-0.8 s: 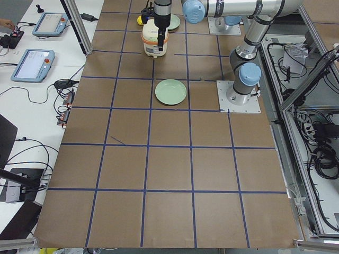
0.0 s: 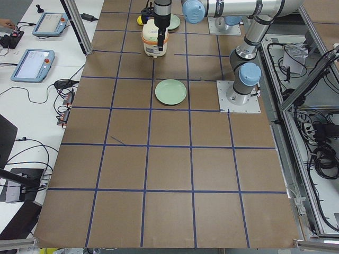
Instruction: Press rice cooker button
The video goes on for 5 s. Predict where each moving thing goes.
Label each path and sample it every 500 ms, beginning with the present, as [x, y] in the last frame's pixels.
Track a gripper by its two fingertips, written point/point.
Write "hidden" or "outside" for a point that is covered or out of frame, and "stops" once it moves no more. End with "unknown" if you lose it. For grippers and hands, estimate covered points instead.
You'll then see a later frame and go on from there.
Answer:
left gripper: [158, 18]/[158, 17] [158, 19]/[158, 18] [158, 21]/[158, 20] [158, 23]/[158, 22] [158, 24]/[158, 23] [158, 26]/[158, 25] [158, 25]/[158, 24] [158, 24]/[158, 23] [158, 23]/[158, 22] [158, 20]/[158, 19] [158, 18]/[158, 17]

